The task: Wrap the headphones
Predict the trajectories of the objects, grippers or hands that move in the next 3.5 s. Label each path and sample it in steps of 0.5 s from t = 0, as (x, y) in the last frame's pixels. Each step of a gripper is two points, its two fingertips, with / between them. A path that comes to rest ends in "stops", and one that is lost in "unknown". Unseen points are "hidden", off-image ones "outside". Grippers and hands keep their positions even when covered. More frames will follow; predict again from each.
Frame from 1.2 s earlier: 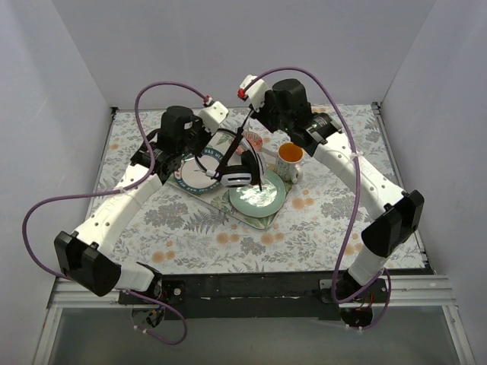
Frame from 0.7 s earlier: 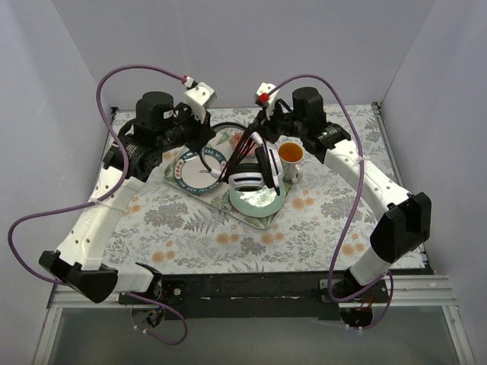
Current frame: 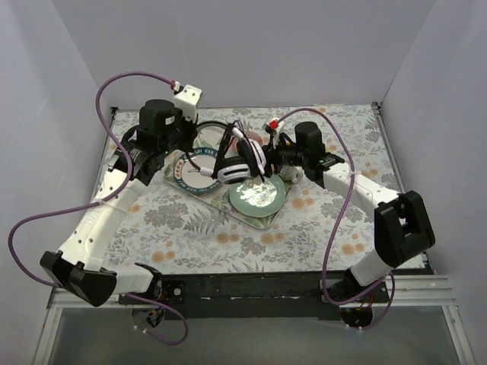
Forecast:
black and white headphones: (228, 154) (194, 154) (157, 156) (140, 169) (140, 164) stops
robot's left gripper: (195, 131)/(197, 132) (161, 136)/(162, 137) (123, 159)/(125, 159) (113, 177)/(114, 176) (112, 178)/(117, 175) (95, 174)/(119, 163) (136, 178)/(163, 181) (149, 207)/(174, 212)
robot's right gripper: (248, 169)/(253, 160) (251, 176)/(258, 168) (255, 179)/(263, 171) (258, 181)/(265, 172) (258, 180)/(265, 171) (259, 179)/(267, 170) (288, 172)/(305, 164) (318, 180)/(342, 179)

